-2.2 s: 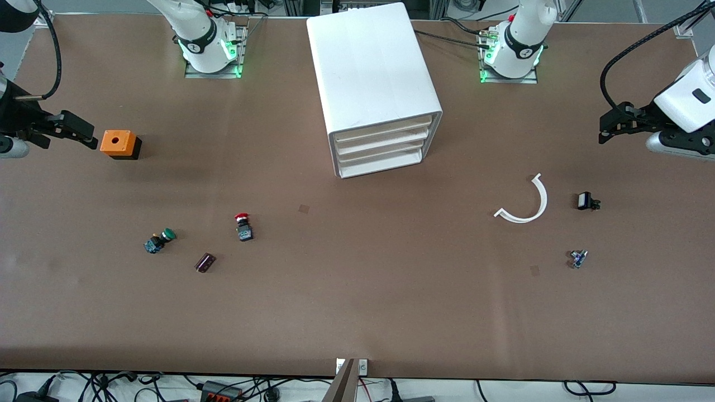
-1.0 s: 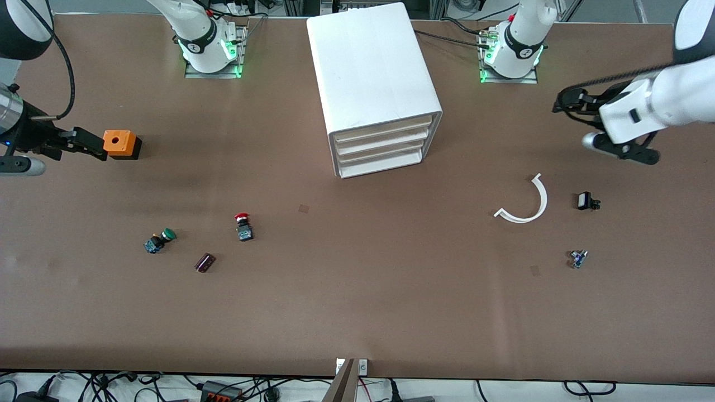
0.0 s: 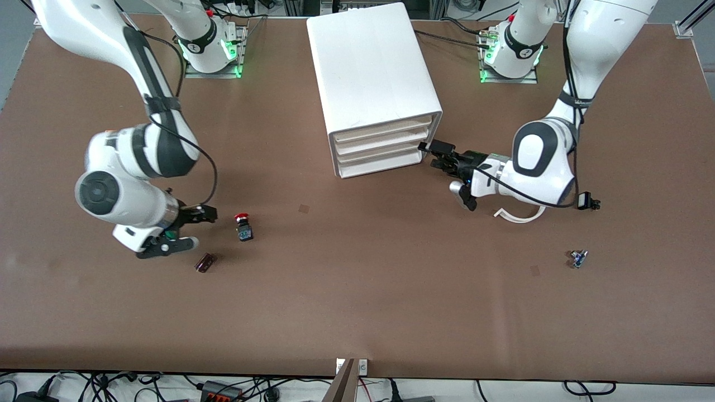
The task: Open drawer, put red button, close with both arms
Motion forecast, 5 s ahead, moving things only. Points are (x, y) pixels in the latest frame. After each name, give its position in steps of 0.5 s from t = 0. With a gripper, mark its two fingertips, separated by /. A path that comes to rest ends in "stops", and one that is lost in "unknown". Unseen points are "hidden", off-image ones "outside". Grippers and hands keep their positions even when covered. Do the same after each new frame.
white drawer: (373, 80) (373, 80) (373, 80) (376, 98) (385, 136) (387, 143) stops
robot's left gripper: (419, 147)/(430, 163) (410, 135)/(418, 151) (407, 139)/(409, 146) (408, 147)/(409, 151) (427, 183)/(429, 190) (446, 187)/(457, 208) (511, 187)/(538, 205) (584, 207)/(629, 223) (592, 211)/(638, 222) stops
robot's right gripper: (177, 225)/(210, 219) (216, 242)/(246, 234) (222, 241)/(250, 230) (226, 237)/(253, 225) (238, 232)/(249, 227) (246, 247)/(260, 239) (328, 209)/(342, 201) (364, 181)/(378, 174) (378, 168)/(390, 162) (377, 169)/(389, 163) (366, 173)/(396, 161)

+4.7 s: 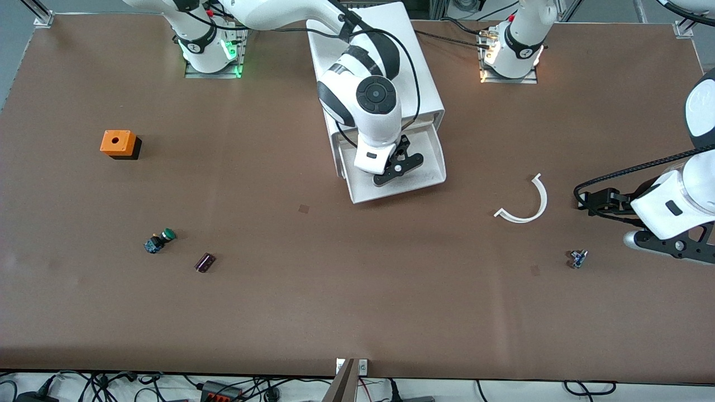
white drawer: (387, 143) (387, 143) (387, 143) (387, 143) (386, 141) (380, 112) (374, 86) stops
robot's left gripper: (591, 212)/(637, 222) (589, 209)/(635, 219) (525, 217)/(563, 219) (450, 226)/(483, 223) (399, 202)/(430, 200) (389, 178)/(420, 176) (385, 152)/(416, 150) (388, 156)/(419, 154) (460, 207)/(496, 204) (559, 195)/(600, 203) (591, 151)/(639, 157)
robot's right gripper: (375, 170)/(390, 162) (349, 184)/(384, 174) (235, 215)/(276, 213) (163, 222)/(203, 220) (98, 212)/(141, 215) (28, 195)/(73, 198) (24, 168)/(69, 170) (33, 159)/(78, 161) (42, 150)/(85, 151) stops

